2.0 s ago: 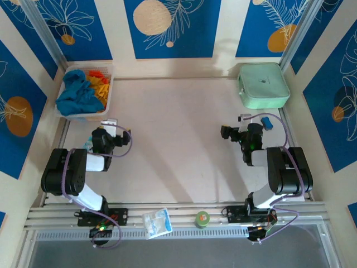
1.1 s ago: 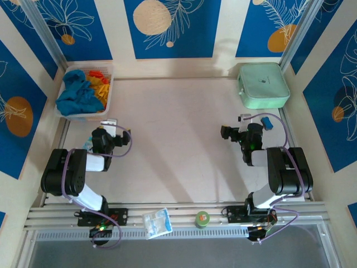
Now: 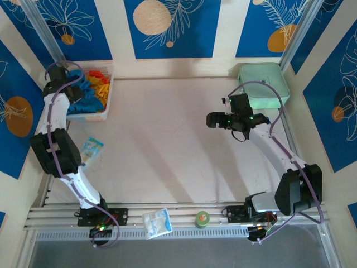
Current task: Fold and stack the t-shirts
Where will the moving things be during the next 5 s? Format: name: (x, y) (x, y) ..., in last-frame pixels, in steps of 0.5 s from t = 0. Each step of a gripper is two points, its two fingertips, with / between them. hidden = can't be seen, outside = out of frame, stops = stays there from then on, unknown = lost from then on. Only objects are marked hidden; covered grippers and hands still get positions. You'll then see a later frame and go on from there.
blue t-shirt: (78, 96) (78, 95) (79, 95) (99, 99) (136, 119) (160, 135) (161, 137) (161, 137) (162, 136) (173, 131) (182, 127)
robot's left gripper: (61, 105)/(77, 96) (71, 107)/(77, 104) (71, 93)/(72, 92) (117, 77)/(118, 77) (184, 128)/(185, 128) (197, 141)/(212, 150) (130, 130)/(149, 129) (119, 149)/(132, 144) (129, 141)/(138, 137) (130, 141)/(135, 139) (121, 146)/(135, 142)
robot's right gripper: (211, 120)/(230, 120) (202, 124)/(218, 122) (205, 121)/(218, 119) (214, 120)/(228, 120) (225, 123)/(239, 125) (233, 127)/(247, 130) (188, 132)/(200, 124) (168, 133)/(171, 122) (166, 122)/(166, 122) (189, 88)/(189, 88) (227, 103)/(235, 104)

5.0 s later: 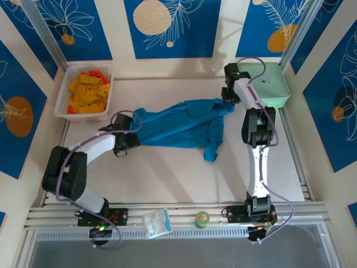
blue t-shirt: (182, 127) (182, 127) (182, 127) (182, 127) (178, 132) (177, 134) (177, 135) (177, 135) (177, 135) (176, 131) (174, 127)
robot's left gripper: (121, 148)/(134, 143) (121, 125)/(137, 121) (137, 113)/(149, 112) (139, 117)/(140, 117) (131, 134)/(132, 134) (132, 136)/(132, 136) (121, 133)/(132, 130) (138, 137)/(147, 137) (137, 137)/(144, 137) (140, 135)/(140, 135) (120, 88)/(121, 88)
robot's right gripper: (228, 101)/(233, 101) (205, 103)/(215, 102) (187, 109)/(195, 107) (196, 113)/(196, 113) (210, 88)/(210, 88) (207, 84)/(217, 83) (201, 117)/(212, 116) (209, 133)/(217, 134) (213, 134)/(219, 135) stops

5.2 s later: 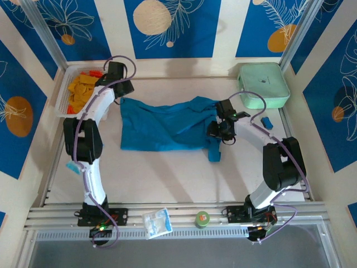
blue t-shirt: (173, 126) (173, 126) (176, 125) (182, 122) stops
robot's left gripper: (117, 92)/(128, 87) (125, 108)/(139, 104) (135, 138)/(143, 136) (136, 132)/(144, 131) (130, 127)/(144, 126) (125, 146)/(138, 145) (136, 136)/(137, 136) (128, 141)/(128, 141) (147, 114)/(148, 114) (140, 120)/(150, 121) (133, 131)/(140, 130)
robot's right gripper: (211, 134)/(220, 136) (212, 150)/(221, 152) (231, 143)/(231, 143) (250, 144)/(250, 144) (247, 129)/(248, 130) (232, 128)/(242, 130) (237, 133)/(239, 133) (236, 132)/(236, 132) (236, 133)/(236, 133) (235, 134)/(235, 134) (230, 134)/(230, 134)

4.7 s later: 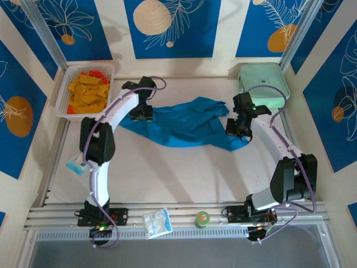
blue t-shirt: (184, 123) (184, 123) (184, 123) (184, 123) (184, 123) (183, 123) (183, 123) (180, 125) (170, 135) (168, 139) (167, 141)
robot's left gripper: (138, 120)/(147, 120) (134, 129)/(141, 128) (133, 128)/(141, 127) (136, 127)/(141, 126) (137, 126)/(140, 126) (138, 124)/(139, 124) (139, 116)/(139, 116) (134, 123)/(134, 123) (117, 166)/(117, 166) (113, 175)/(126, 169) (140, 132)/(153, 129)
robot's right gripper: (234, 134)/(234, 134) (230, 134)/(230, 134) (229, 134)/(229, 134) (229, 134)/(229, 134) (228, 135)/(228, 135) (227, 136)/(227, 136) (225, 135)/(225, 135) (225, 135)/(225, 135) (223, 144)/(224, 144) (224, 158)/(230, 160) (222, 160)/(224, 161)

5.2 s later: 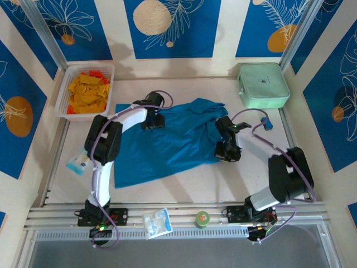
blue t-shirt: (167, 141) (169, 141) (172, 142) (172, 142) (173, 142) (176, 141) (184, 141) stops
robot's left gripper: (149, 126)/(161, 125) (151, 122)/(162, 123) (150, 122)/(163, 122) (144, 121)/(159, 123) (131, 147)/(147, 148) (132, 147)/(147, 147) (131, 146)/(147, 147) (135, 136)/(151, 137) (135, 144)/(151, 145) (135, 146)/(151, 147) (135, 147)/(150, 148)
robot's right gripper: (224, 159)/(224, 159) (223, 165)/(223, 165) (218, 174)/(226, 176) (217, 146)/(226, 148) (210, 137)/(221, 137) (243, 140)/(248, 141) (244, 136)/(252, 138) (226, 111)/(233, 113) (228, 102)/(235, 103) (230, 104)/(231, 104) (229, 90)/(229, 90)

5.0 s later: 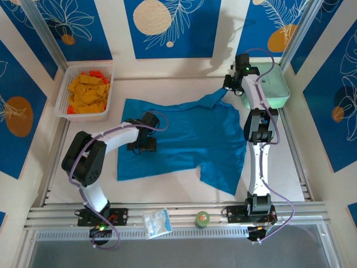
robot's left gripper: (135, 147)/(150, 148) (136, 148)/(152, 149) (134, 145)/(150, 146) (142, 118)/(153, 118) (141, 133)/(152, 133) (145, 135)/(158, 134) (147, 131)/(163, 132) (144, 132)/(161, 134) (143, 135)/(159, 137) stops
robot's right gripper: (229, 88)/(229, 88) (220, 73)/(221, 73) (216, 80)/(222, 82) (225, 123)/(230, 126) (239, 137)/(242, 140) (244, 144)/(247, 147) (220, 109)/(231, 116) (209, 93)/(219, 101) (208, 95)/(219, 103) (203, 93)/(212, 100) (192, 81)/(199, 89)

